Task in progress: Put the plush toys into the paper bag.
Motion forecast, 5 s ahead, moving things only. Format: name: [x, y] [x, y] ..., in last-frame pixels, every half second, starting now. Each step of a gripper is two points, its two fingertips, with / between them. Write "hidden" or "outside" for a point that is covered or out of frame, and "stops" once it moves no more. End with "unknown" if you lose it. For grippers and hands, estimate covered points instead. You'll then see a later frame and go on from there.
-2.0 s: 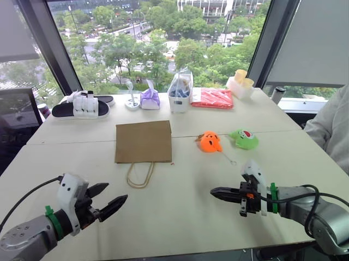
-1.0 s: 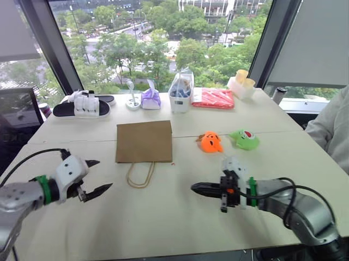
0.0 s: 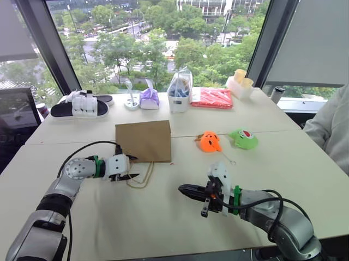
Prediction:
brown paper bag: [143, 142] [151, 145] [154, 151] [151, 154] [143, 157] [136, 157] [113, 177] [115, 182] [121, 181] [126, 182] [120, 182]
orange plush toy: [209, 142] [207, 141] [204, 141] [202, 141] stops
green plush toy: [244, 139] [242, 139] [238, 138] [236, 137] [233, 136] stops
left gripper: [138, 158]/[140, 174] [155, 146]/[155, 150] [166, 146]/[166, 147] [170, 144]/[170, 145] [160, 116]/[160, 117] [154, 113]/[154, 115] [160, 135]/[160, 136] [150, 145]/[150, 146] [162, 147]/[162, 149] [167, 150]/[167, 151] [158, 148]/[158, 150]
right gripper: [178, 188]/[178, 189] [170, 174]/[170, 175] [159, 153]/[159, 155] [154, 154]/[154, 156] [148, 160]/[148, 162] [145, 163]/[145, 164] [130, 159]/[130, 161] [138, 163]/[138, 165] [143, 169]/[143, 170] [142, 165]/[142, 166] [134, 165]/[134, 167]

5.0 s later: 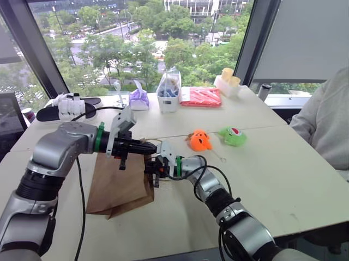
brown paper bag: [120, 182] [115, 182] [113, 183] [123, 181] [124, 182] [118, 184] [115, 182] [118, 181] [125, 182] [127, 180] [127, 178]
orange plush toy: [200, 140] [200, 140] [200, 140] [200, 140] [200, 140] [199, 140] [197, 137] [188, 144] [166, 156] [158, 166] [150, 167]
left gripper: [158, 148]/[158, 150] [163, 137]/[163, 139] [159, 138]/[159, 139] [159, 138]/[159, 139] [165, 141]/[165, 142] [155, 161]/[155, 163] [148, 154]/[148, 156] [151, 141]/[151, 142] [160, 141]/[160, 142] [165, 140]/[165, 142] [168, 144]/[168, 146]
right gripper: [134, 165]/[134, 167] [126, 173]/[124, 188] [129, 163]/[123, 183] [158, 164]/[158, 166] [198, 129]/[187, 139] [202, 131]/[189, 138] [197, 135]/[193, 139] [192, 141]/[189, 150] [167, 153]/[170, 164] [152, 164]/[155, 171] [142, 162]/[145, 170]

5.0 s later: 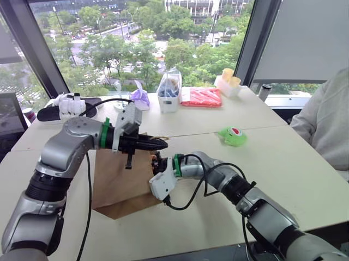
brown paper bag: [127, 178] [127, 180] [128, 180] [129, 181] [129, 180] [129, 180] [129, 180] [129, 179] [122, 179] [120, 179] [117, 180]
orange plush toy: [150, 167] [149, 171] [149, 174] [149, 174] [150, 174] [151, 175] [152, 176] [151, 175] [144, 177] [142, 176] [141, 179]
green plush toy: [233, 136] [233, 136] [233, 136] [233, 136] [214, 142] [181, 154] [153, 165] [154, 160] [158, 171] [194, 182] [190, 187]
left gripper: [168, 144]/[168, 146] [164, 142]/[164, 143] [167, 144]/[167, 145] [167, 144]/[167, 145] [167, 143]/[167, 144] [168, 141]/[168, 143] [169, 140]/[169, 142] [166, 139]/[166, 141] [157, 139]/[157, 140] [156, 139]/[156, 141] [153, 166]/[153, 168]
right gripper: [142, 162]/[145, 170] [181, 127]/[171, 150] [228, 124]/[211, 136] [232, 129]/[225, 134] [210, 138]/[208, 143] [178, 152]/[179, 158] [151, 164]/[154, 173] [152, 150]/[155, 170] [183, 130]/[176, 156] [189, 162]/[180, 184] [196, 170]/[187, 191]

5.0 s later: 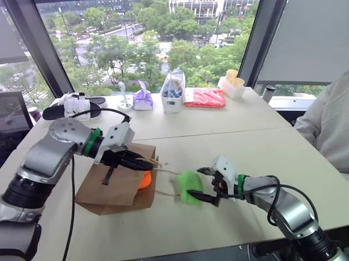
brown paper bag: [117, 180] [113, 180] [109, 181] [111, 180] [121, 176] [120, 175] [116, 175] [116, 174] [127, 169] [146, 161] [163, 155]
orange plush toy: [141, 179] [137, 180] [132, 184] [131, 184] [144, 174] [141, 174] [134, 176] [136, 175] [145, 170] [161, 162] [173, 157]
green plush toy: [190, 187] [182, 184] [156, 167] [137, 170] [138, 162] [140, 158] [139, 158] [141, 157] [147, 153] [157, 147] [168, 144]
left gripper: [153, 166]/[153, 168] [145, 164]/[145, 166] [148, 163]/[148, 166] [150, 150]/[150, 152] [154, 132]/[154, 134] [151, 132]/[151, 133] [147, 129]/[147, 131] [148, 128]/[148, 129] [148, 122]/[148, 124] [148, 115]/[148, 117] [150, 112]/[151, 115]
right gripper: [196, 170]/[187, 191] [187, 178]/[181, 184] [160, 161]/[156, 166] [138, 164]/[134, 168] [137, 157]/[132, 163] [160, 141]/[146, 156] [194, 162]/[182, 166] [172, 181]/[168, 183] [176, 164]/[175, 165] [191, 136]/[190, 138] [203, 120]/[201, 122]

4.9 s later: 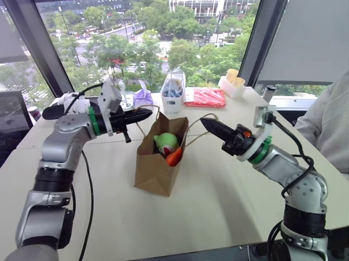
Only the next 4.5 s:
brown paper bag: [161, 155] [168, 156] [174, 156] [179, 157] [180, 157] [182, 158] [185, 160] [188, 157] [184, 147] [185, 148]
green plush toy: [166, 144] [174, 145] [182, 146] [187, 146] [187, 146] [189, 147] [192, 147] [197, 148] hidden hidden
left gripper: [152, 111]/[152, 113] [142, 116]/[146, 122] [132, 120]/[140, 130] [128, 136]/[140, 150] [146, 151]/[160, 170] [159, 158]/[169, 174] [170, 163]/[176, 173] [167, 156]/[168, 157] [160, 137]/[162, 142] [155, 131]/[164, 154]
right gripper: [202, 117]/[200, 119] [207, 130]/[203, 135] [212, 143]/[207, 150] [206, 163]/[198, 173] [183, 165]/[180, 168] [176, 165]/[174, 167] [173, 164]/[172, 165] [186, 182]/[185, 184] [188, 186]/[187, 188] [189, 186]/[188, 188]

